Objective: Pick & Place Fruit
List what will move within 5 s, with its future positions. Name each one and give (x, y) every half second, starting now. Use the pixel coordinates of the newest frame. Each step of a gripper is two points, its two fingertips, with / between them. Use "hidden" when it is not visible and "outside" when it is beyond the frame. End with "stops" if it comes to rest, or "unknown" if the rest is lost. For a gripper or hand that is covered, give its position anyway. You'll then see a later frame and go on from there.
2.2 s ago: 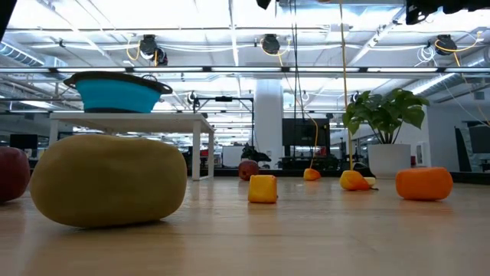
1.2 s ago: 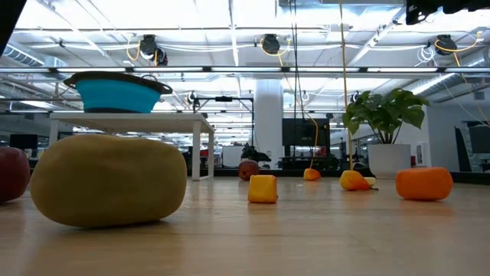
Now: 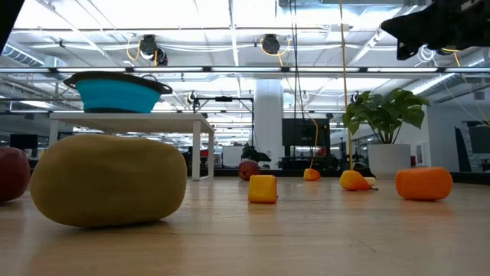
yellow round fruit: hidden hidden hidden hidden (177, 65) (159, 61) (132, 59) (122, 71) hidden hidden hidden
robot's left gripper: outside outside (328, 2)/outside (225, 35)/(244, 27) (184, 62)/(201, 62) (153, 72)/(169, 74) (123, 64)/(141, 68) (111, 82)/(130, 87) (100, 92)/(120, 99) (109, 94)/(128, 100) (107, 94)/(130, 100)

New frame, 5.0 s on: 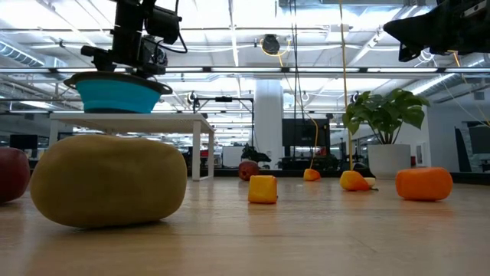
robot's left gripper: (107, 94)/(130, 100) (110, 78)/(133, 83) (144, 67)/(157, 66) (167, 46)/(170, 45) (162, 23)/(162, 23) (121, 46)/(122, 45) (69, 84)/(69, 84) (30, 107)/(30, 107) (11, 128)/(12, 128) (8, 134)/(11, 131) (5, 135)/(10, 130)

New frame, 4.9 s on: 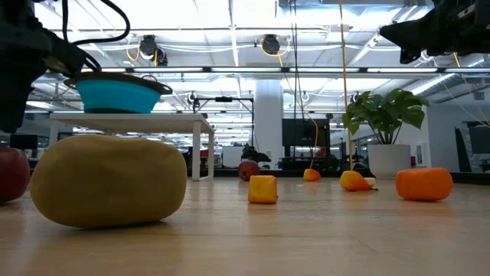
brown kiwi: hidden hidden hidden hidden hidden hidden hidden hidden (59, 124) (116, 79) hidden
robot's left gripper: (6, 135)/(12, 130) (1, 135)/(6, 128) (4, 134)/(11, 128) (4, 135)/(9, 130) outside outside outside outside (51, 141)/(55, 142) (179, 60)/(191, 38) outside
robot's right gripper: (380, 33)/(380, 33) (380, 35)/(380, 35) (376, 49)/(376, 49) (372, 52)/(372, 52) stops

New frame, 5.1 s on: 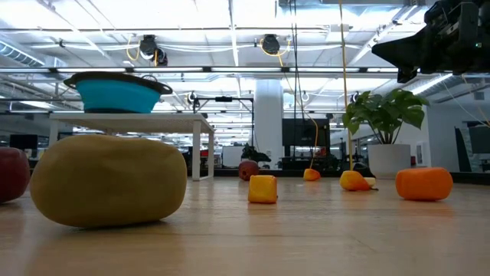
brown kiwi: hidden hidden hidden hidden (207, 7) (209, 32) (212, 51) (173, 49) (135, 61) (127, 72) (122, 79)
robot's left gripper: outside outside outside outside (213, 11)/(226, 5) (223, 51)/(236, 47) (214, 59)/(225, 53) (174, 57)/(184, 56) (133, 68)/(145, 71) (130, 73)/(143, 74) (121, 89)/(134, 91)

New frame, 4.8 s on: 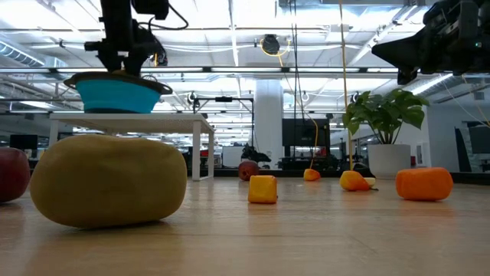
robot's left gripper: (122, 87)/(135, 89) (128, 89)/(140, 90) (128, 89)/(141, 90) (127, 80)/(144, 82) (146, 62)/(160, 56) (175, 27)/(180, 20) (180, 1)/(180, 0) (175, 9)/(175, 9) (82, 40)/(83, 40) (37, 49)/(48, 47) (17, 70)/(51, 68)

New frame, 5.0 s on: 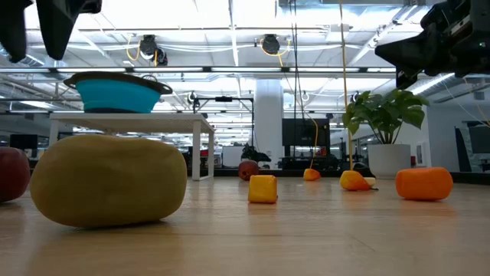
dark red fruit: (2, 175) (2, 175) (2, 175) (2, 175) (7, 176) (23, 176) (157, 122) (236, 4) hidden hidden hidden
robot's left gripper: (17, 70)/(51, 68) outside/(42, 96) outside/(25, 151) outside/(44, 184) outside/(34, 189) (5, 191)/(58, 185) (153, 136)/(178, 117) (235, 19)/outside outside outside outside

